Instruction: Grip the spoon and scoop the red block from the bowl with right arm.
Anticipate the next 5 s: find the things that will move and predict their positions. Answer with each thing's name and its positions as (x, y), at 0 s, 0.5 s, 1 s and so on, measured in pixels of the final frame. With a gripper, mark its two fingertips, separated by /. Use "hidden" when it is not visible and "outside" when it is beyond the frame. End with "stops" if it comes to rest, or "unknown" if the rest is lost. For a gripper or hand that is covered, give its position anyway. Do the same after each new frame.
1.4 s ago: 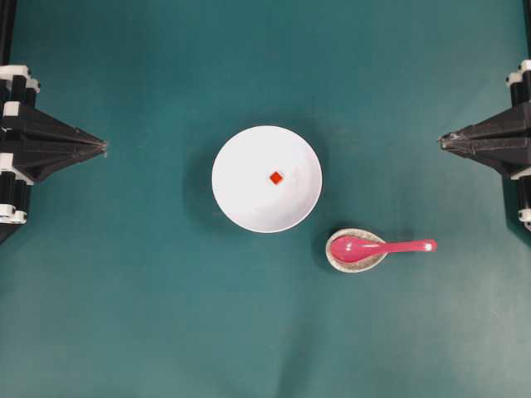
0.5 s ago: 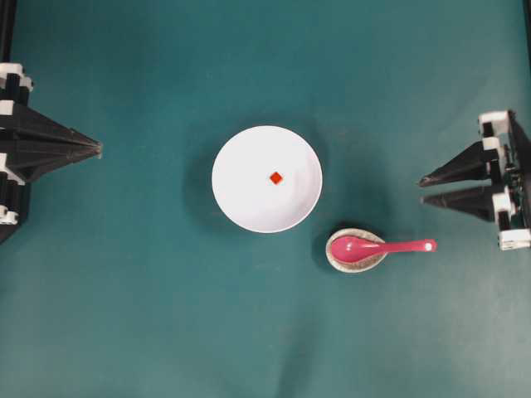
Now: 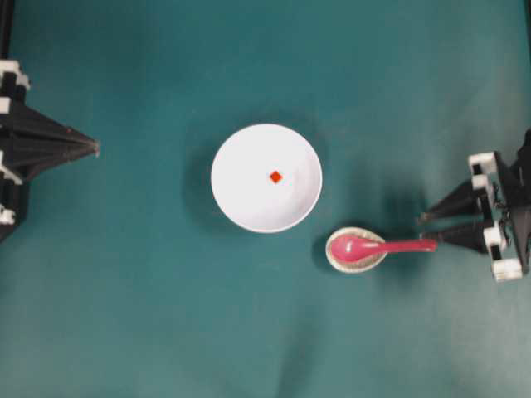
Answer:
pink spoon: (378, 248) (378, 248) (378, 248) (378, 247) (377, 244) (375, 246) (357, 227) (324, 168) (298, 172) (314, 171) (314, 173)
left gripper: (99, 144)/(99, 151) (100, 144)/(100, 151) (101, 144)/(101, 151) (101, 144)/(101, 151) (101, 144)/(101, 151) (102, 144)/(102, 150) (102, 136)/(102, 143) stops
right gripper: (419, 218)/(421, 237) (416, 226)/(418, 244) (412, 234)/(414, 252) (410, 235)/(412, 254) (411, 236)/(410, 252) (410, 240)/(408, 257) (398, 223)/(396, 239) (373, 158)/(368, 176) (338, 154)/(336, 165) (339, 158)/(338, 168) (335, 160)/(333, 170)

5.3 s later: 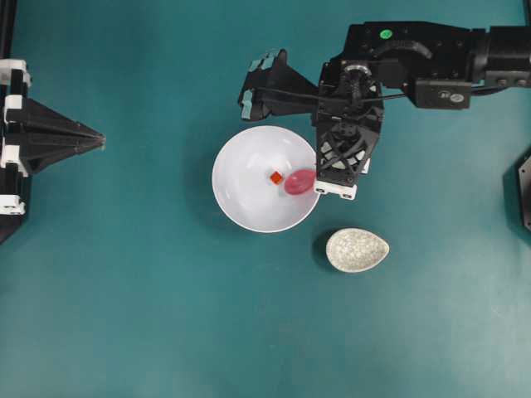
pink spoon: (314, 175) (299, 177) (284, 179) (271, 180) (266, 176) (261, 172) (272, 169) (283, 167) (285, 171) (287, 172) (286, 167)
small red block: (276, 177) (262, 177) (248, 176) (236, 175) (233, 170) (230, 167) (245, 169) (252, 164) (251, 166) (251, 166) (252, 161)
right gripper: (332, 161)/(330, 172) (320, 165)/(319, 175) (309, 169)/(307, 179) (299, 171)/(298, 182) (296, 167)/(295, 177) (293, 164)/(291, 174) (303, 163)/(301, 174) (315, 162)/(312, 174) (324, 166)/(319, 182) (331, 167)/(325, 186) (334, 162)/(327, 182)

